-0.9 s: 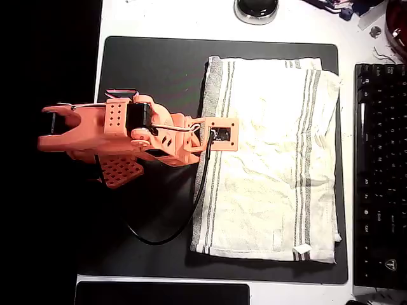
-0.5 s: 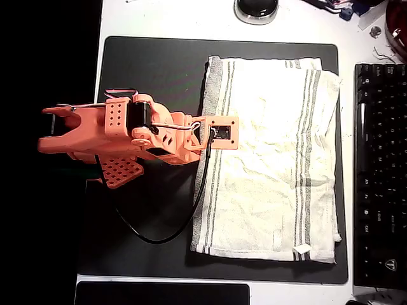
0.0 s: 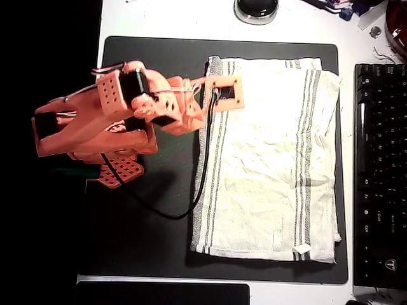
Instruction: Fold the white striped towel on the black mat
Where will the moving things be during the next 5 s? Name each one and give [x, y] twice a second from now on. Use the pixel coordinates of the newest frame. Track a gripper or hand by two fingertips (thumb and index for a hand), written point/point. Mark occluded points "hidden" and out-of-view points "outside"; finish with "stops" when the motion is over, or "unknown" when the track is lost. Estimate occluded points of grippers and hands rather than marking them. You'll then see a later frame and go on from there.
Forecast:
white striped towel: [267, 160] [267, 160] [267, 160] [267, 160] [267, 160] [266, 156] [265, 150] [266, 156] [266, 182] [267, 191] [267, 191]
orange robot gripper: [203, 122]/[202, 117] [237, 74]/[239, 65] [255, 67]/[258, 54] [264, 71]/[265, 57] [263, 75]/[263, 64] [261, 67]/[263, 60] [261, 63]/[263, 58] [263, 101]/[264, 96] [263, 191]/[265, 186] [254, 237]/[259, 223] [248, 197]/[252, 178]
operator's hand: outside [31, 255]/[43, 250] [68, 236]/[81, 225] [86, 233]/[98, 220] [89, 235]/[97, 223] [70, 231]/[82, 219] [57, 229]/[72, 215] outside outside outside outside

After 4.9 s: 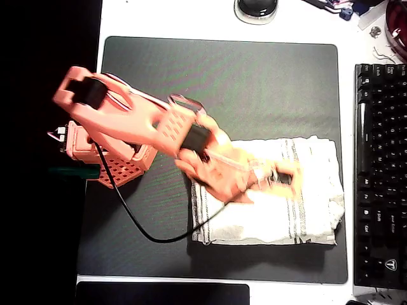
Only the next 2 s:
orange robot gripper: [254, 203]/[258, 183] [226, 174]/[228, 160] [207, 157]/[207, 148] [200, 159]/[201, 152] [200, 159]/[201, 152]

